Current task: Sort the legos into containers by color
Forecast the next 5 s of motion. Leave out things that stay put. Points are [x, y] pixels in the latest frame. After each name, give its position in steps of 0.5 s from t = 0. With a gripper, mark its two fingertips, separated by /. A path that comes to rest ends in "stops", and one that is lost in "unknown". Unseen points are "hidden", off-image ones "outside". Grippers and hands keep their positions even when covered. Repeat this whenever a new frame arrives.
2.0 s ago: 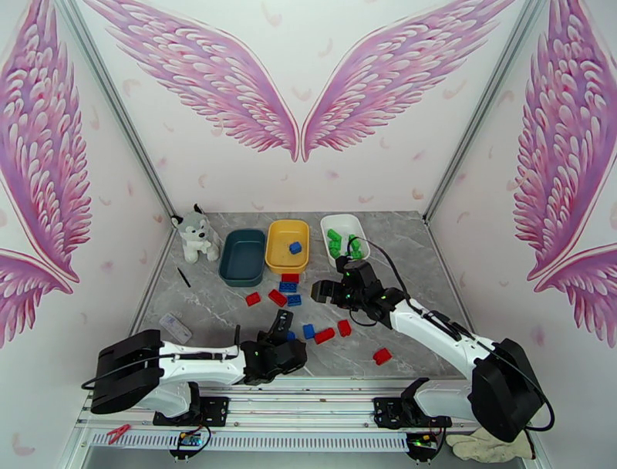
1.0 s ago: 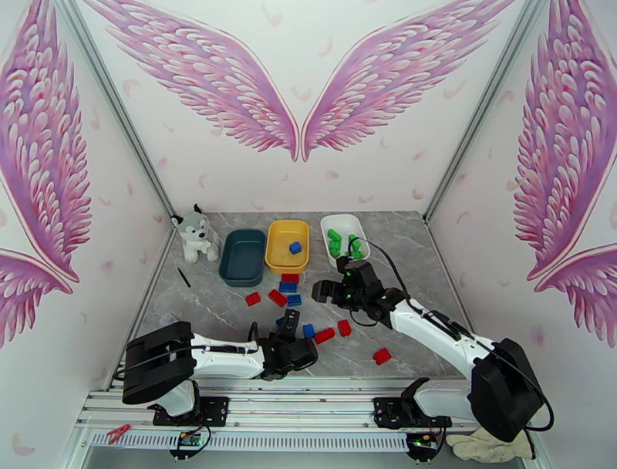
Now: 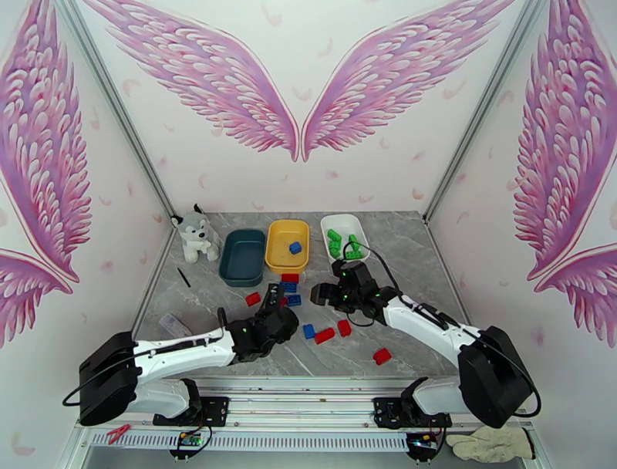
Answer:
left gripper: [290, 317]/[292, 327] [286, 260]/[285, 270] [302, 238]/[302, 250] [288, 271]/[287, 285] [282, 316]/[280, 331] [289, 325]/[288, 342] [297, 321]/[294, 338] [297, 321]/[292, 336] [291, 297]/[288, 311] [286, 263]/[284, 277] [287, 265]/[286, 279]
right gripper: [311, 302]/[313, 287] [306, 305]/[308, 290] [303, 304]/[304, 289] [298, 308]/[300, 292] [292, 323]/[293, 306] [293, 326]/[294, 309] [299, 324]/[300, 307] [302, 323]/[303, 307] [297, 318]/[298, 301] [293, 309]/[294, 292] [301, 307]/[302, 290]

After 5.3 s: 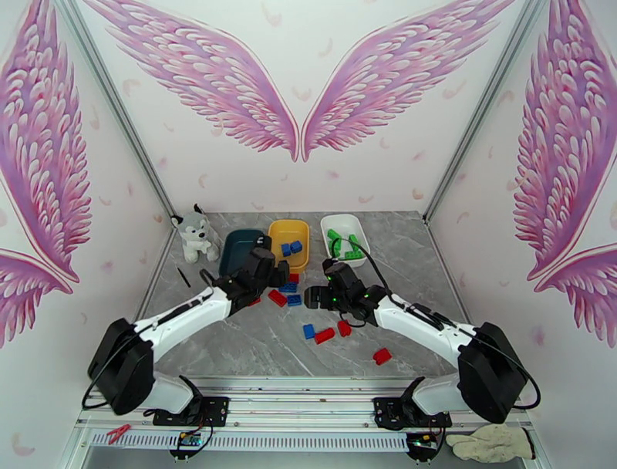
blue lego brick: [308, 331] [308, 331] [308, 331] hidden hidden hidden hidden hidden [298, 254] stops
left gripper: [288, 265]/[287, 281] [292, 329]/[287, 346] [311, 345]/[302, 363] [321, 338]/[313, 355] [321, 337]/[313, 352] [310, 329]/[303, 343] [297, 319]/[291, 333] [296, 276]/[292, 289] [302, 264]/[298, 279] [305, 282]/[302, 299] [308, 295]/[305, 313]
right gripper: [306, 306]/[307, 289] [314, 312]/[315, 296] [315, 314]/[317, 298] [319, 312]/[321, 296] stops

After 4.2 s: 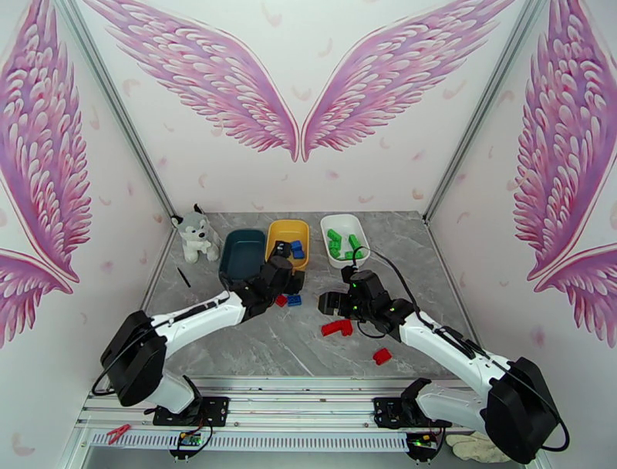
blue lego brick: [294, 300] hidden hidden hidden hidden hidden [295, 242] stops
left gripper: [304, 274]/[300, 290] [306, 287]/[303, 304] [309, 300]/[307, 319] [309, 299]/[306, 315] [305, 297]/[302, 311] [301, 251]/[300, 265] [308, 265]/[304, 282] [308, 275]/[304, 292] [305, 280]/[302, 296] stops

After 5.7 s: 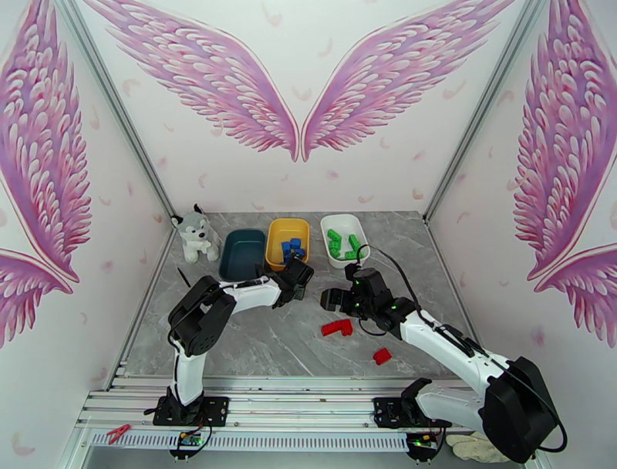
left gripper: [307, 286]/[302, 299] [306, 284]/[302, 297] [306, 281]/[302, 296] [306, 282]/[302, 296] [307, 285]/[302, 300] [307, 269]/[303, 284] [306, 239]/[305, 255] [295, 258]/[293, 274] [289, 264]/[288, 281] [285, 272]/[285, 287] [260, 270]/[261, 285]
right gripper: [321, 308]/[323, 291] [321, 307]/[323, 291] [322, 307]/[324, 291] [322, 307]/[324, 290] [323, 307]/[325, 290] [324, 307]/[326, 290] [326, 306]/[329, 290] [327, 310]/[329, 294] [319, 315]/[319, 298] [304, 311]/[303, 295] [270, 313]/[264, 298]

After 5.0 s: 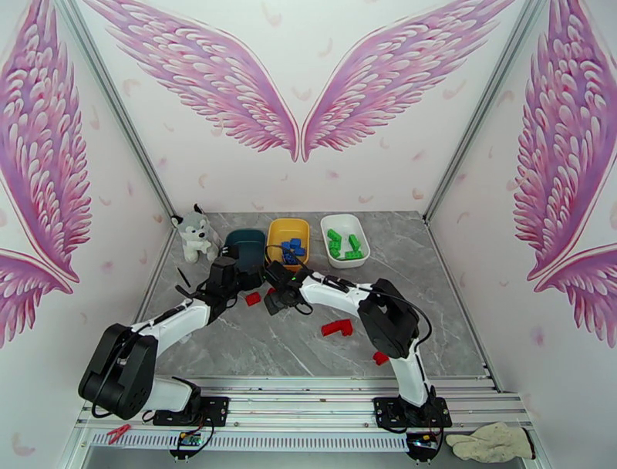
long red lego brick: [277, 295] [278, 295] [279, 293] [273, 291] [265, 290] hidden hidden hidden hidden hidden [246, 269]
left gripper: [260, 270]/[261, 285] [254, 275]/[258, 290] [250, 275]/[256, 289] [242, 274]/[249, 288] [234, 276]/[241, 290] [236, 285]/[243, 298] [239, 283]/[245, 297] [244, 286]/[250, 300] [244, 286]/[250, 300] [235, 286]/[242, 300] [231, 288]/[238, 301]
right gripper: [270, 313]/[264, 298] [270, 305]/[263, 291] [271, 297]/[266, 283] [261, 286]/[257, 271] [251, 283]/[247, 268] [261, 307]/[255, 291] [258, 301]/[252, 288] [262, 301]/[256, 290] [262, 297]/[257, 285] [248, 276]/[243, 264] [243, 271]/[239, 257]

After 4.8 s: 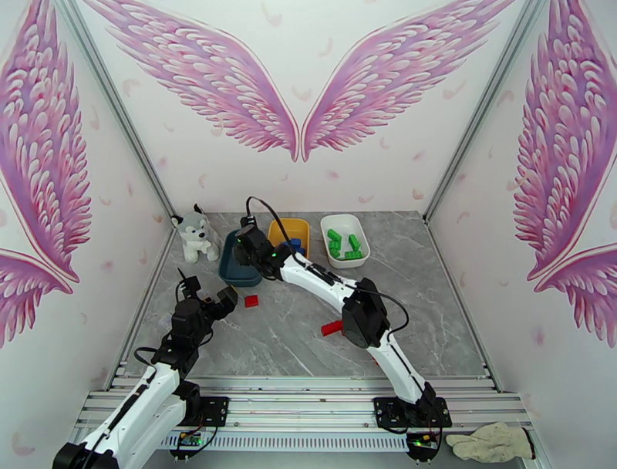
red lego brick: hidden [346, 327] hidden hidden hidden hidden hidden hidden hidden [251, 270] [251, 271]
left gripper: [230, 287]/[237, 300] [243, 289]/[249, 303] [287, 289]/[288, 304] [305, 289]/[304, 305] [306, 288]/[305, 304] [307, 288]/[306, 304] [306, 287]/[305, 303] [297, 285]/[297, 301] [266, 289]/[269, 303] [243, 292]/[248, 306] [252, 294]/[255, 309]
right gripper: [239, 263]/[235, 251] [259, 286]/[255, 270] [305, 319]/[302, 304] [324, 332]/[322, 318] [326, 332]/[324, 318] [327, 330]/[325, 318] [330, 329]/[328, 318] [327, 324]/[325, 311] [279, 291]/[278, 277] [244, 267]/[244, 251] [260, 274]/[260, 258]

